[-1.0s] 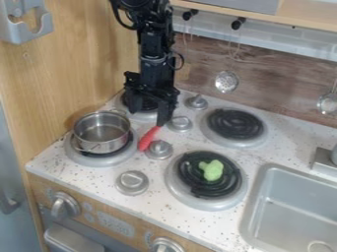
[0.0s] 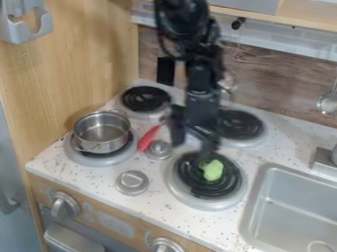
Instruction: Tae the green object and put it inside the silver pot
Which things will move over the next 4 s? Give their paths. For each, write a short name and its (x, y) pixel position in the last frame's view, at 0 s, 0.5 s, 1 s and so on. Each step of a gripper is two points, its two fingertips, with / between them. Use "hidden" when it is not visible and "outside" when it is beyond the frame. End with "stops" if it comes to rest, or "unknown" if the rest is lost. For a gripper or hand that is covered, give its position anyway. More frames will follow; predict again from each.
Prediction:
green toy broccoli: (212, 170) (212, 170) (212, 170) hidden hidden hidden hidden (97, 134) (107, 134)
black robot gripper: (176, 146)/(204, 159) (185, 153)/(213, 170) (193, 160)/(222, 182) (192, 171)/(214, 186) (196, 182)/(206, 188) (169, 135)/(180, 141) (112, 114)/(124, 117) (92, 123)/(99, 124) (93, 124)/(102, 126)

